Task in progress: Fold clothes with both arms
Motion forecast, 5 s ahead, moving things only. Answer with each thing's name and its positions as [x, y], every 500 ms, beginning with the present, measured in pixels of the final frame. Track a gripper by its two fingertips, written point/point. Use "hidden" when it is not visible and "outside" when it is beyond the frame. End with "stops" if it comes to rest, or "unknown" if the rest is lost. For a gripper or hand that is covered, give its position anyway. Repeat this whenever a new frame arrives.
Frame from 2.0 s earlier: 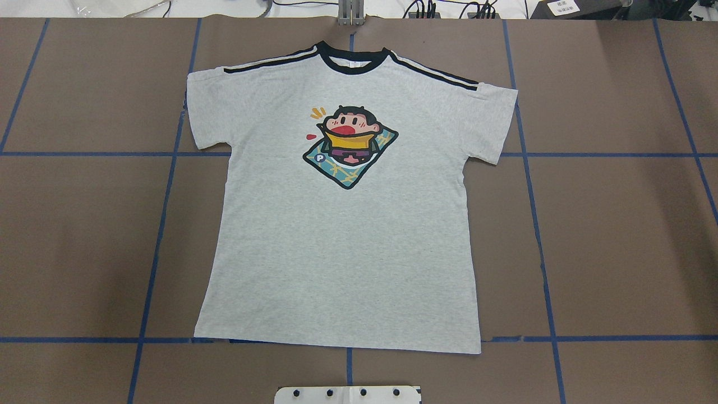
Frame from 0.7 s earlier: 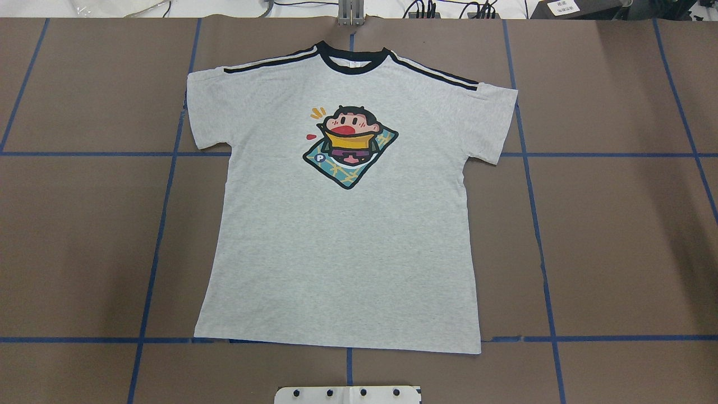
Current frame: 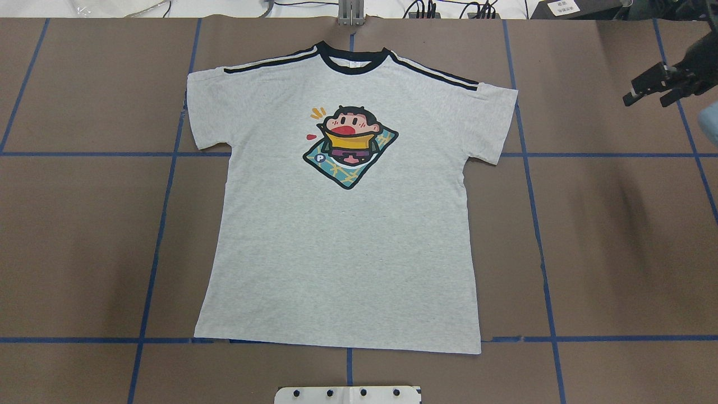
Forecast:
robot's right gripper: [625, 102]/[660, 103] [557, 64]/[593, 70] [512, 69]/[545, 78] [499, 68]/[532, 77] [497, 77]/[527, 85] [503, 85]/[528, 92] [504, 89]/[526, 95] [508, 94]/[508, 94] [466, 84]/[466, 84] [429, 78]/[429, 78] [432, 74]/[432, 74]

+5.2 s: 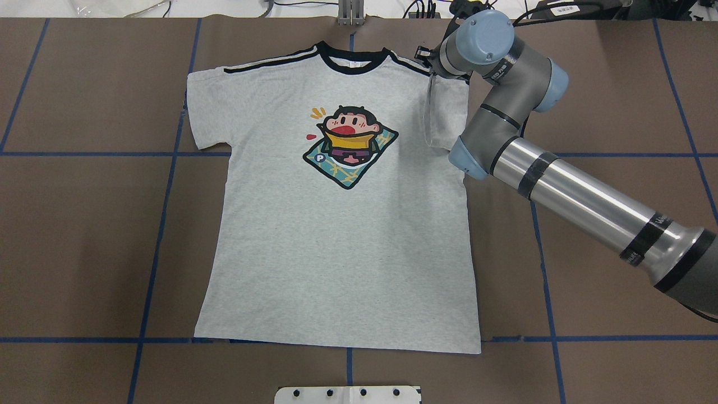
robot's left gripper: outside outside outside/[9, 63] [63, 77]/[97, 77] [88, 90]/[120, 91] [122, 84]/[156, 82] [159, 84]/[191, 83] [178, 80]/[207, 79] [185, 79]/[204, 78] [189, 80]/[202, 80] [196, 74]/[197, 74]
robot's right gripper: [432, 70]/[435, 71] [415, 59]/[442, 69] [425, 70]/[459, 82] [451, 79]/[485, 92] [468, 83]/[501, 96] [485, 82]/[518, 96] [494, 86]/[527, 100] [497, 88]/[530, 102] stops

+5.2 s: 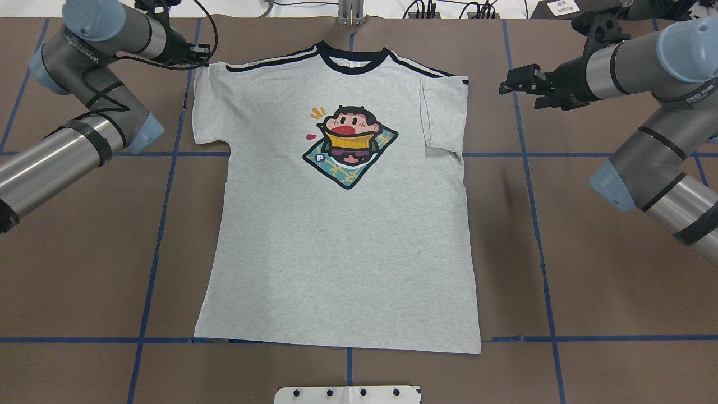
robot's left gripper: [208, 65]/[208, 65] [248, 64]/[249, 64] [268, 68]/[269, 68] [272, 71]/[273, 71] [275, 71]/[295, 68] [273, 101]/[297, 95] [256, 138]/[283, 131] [251, 152]/[280, 145] stops
robot's right gripper: [501, 90]/[534, 104] [502, 91]/[535, 105] [501, 90]/[533, 104] [498, 89]/[530, 103] [479, 79]/[515, 94] [439, 133]/[479, 151] [427, 215]/[468, 235] [430, 275]/[468, 301] [445, 309]/[478, 336] [454, 317]/[483, 343] [458, 324]/[484, 349]

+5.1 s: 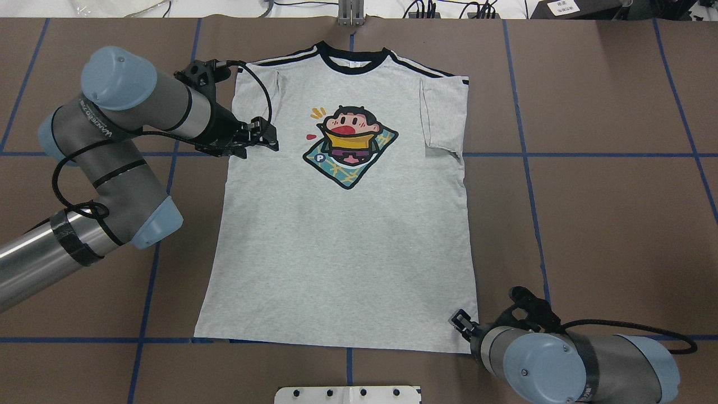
robot's left gripper: [248, 154]/[277, 147] [248, 154]/[277, 147] [248, 153]/[277, 146] [228, 162]/[258, 155] [182, 211]/[220, 201] [176, 279]/[216, 264] [182, 317]/[221, 296] [183, 333]/[222, 312] [187, 340]/[221, 323] [198, 342]/[216, 333] [208, 338]/[209, 338]
robot's right gripper: [458, 325]/[484, 350] [459, 330]/[483, 352] [468, 340]/[473, 344] [466, 343]/[468, 344] [470, 343]/[472, 344] stops

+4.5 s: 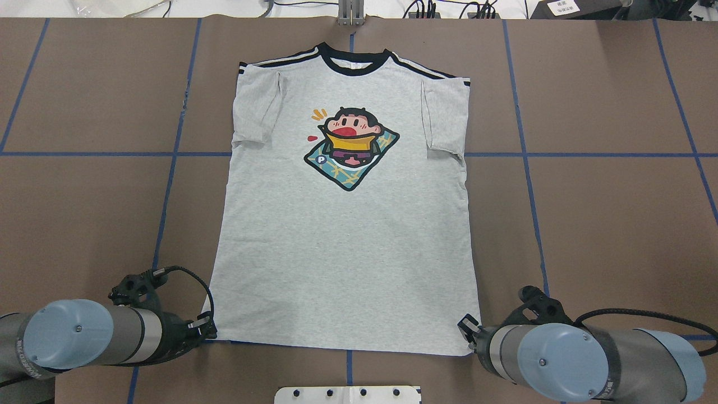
grey printed T-shirt: [347, 206] [347, 207] [347, 212] [346, 223] [344, 217] [345, 187] [345, 161] [344, 146] stops
robot's left gripper: [198, 342]/[216, 333] [208, 338]/[209, 338] [211, 348]/[212, 347] [208, 377]/[210, 376] [205, 337]/[206, 337] [219, 249]/[220, 248] [220, 167]/[221, 166] [207, 123]/[208, 123] [211, 99]/[212, 99] [214, 94]/[215, 93] [216, 93]/[218, 93]
robot's right gripper: [473, 345]/[475, 346] [473, 345]/[475, 347] [475, 344]/[477, 345] [489, 350]/[491, 351] [475, 304]/[476, 305] [456, 204]/[458, 206] [467, 130]/[469, 131] [466, 93]/[468, 94] [460, 85]/[461, 86] stops

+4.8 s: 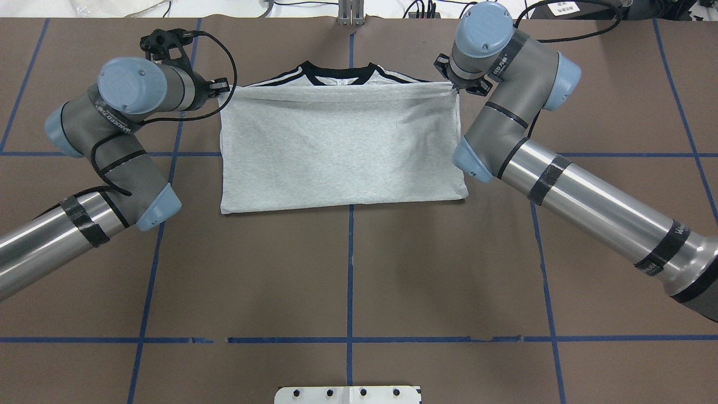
grey printed T-shirt: [342, 141] [342, 141] [342, 141] [342, 141] [342, 141] [342, 141] [342, 141] [346, 144] [360, 161] [392, 220] [408, 268]
robot's left gripper: [215, 94]/[216, 94] [213, 91]/[224, 89] [207, 80]/[219, 77] [207, 77]/[218, 74] [208, 78]/[219, 75] [209, 77]/[220, 74] [208, 77]/[220, 74] [208, 78]/[219, 74] [214, 85]/[227, 82] [223, 116]/[236, 111] [242, 163]/[257, 153]
robot's right gripper: [457, 86]/[458, 87] [454, 86]/[457, 88] [443, 84]/[456, 94] [437, 127]/[465, 153] [447, 154]/[476, 182] [448, 171]/[477, 197] [455, 187]/[464, 195] [460, 191]/[461, 192] [480, 219]/[481, 219] [485, 317]/[486, 318] outside

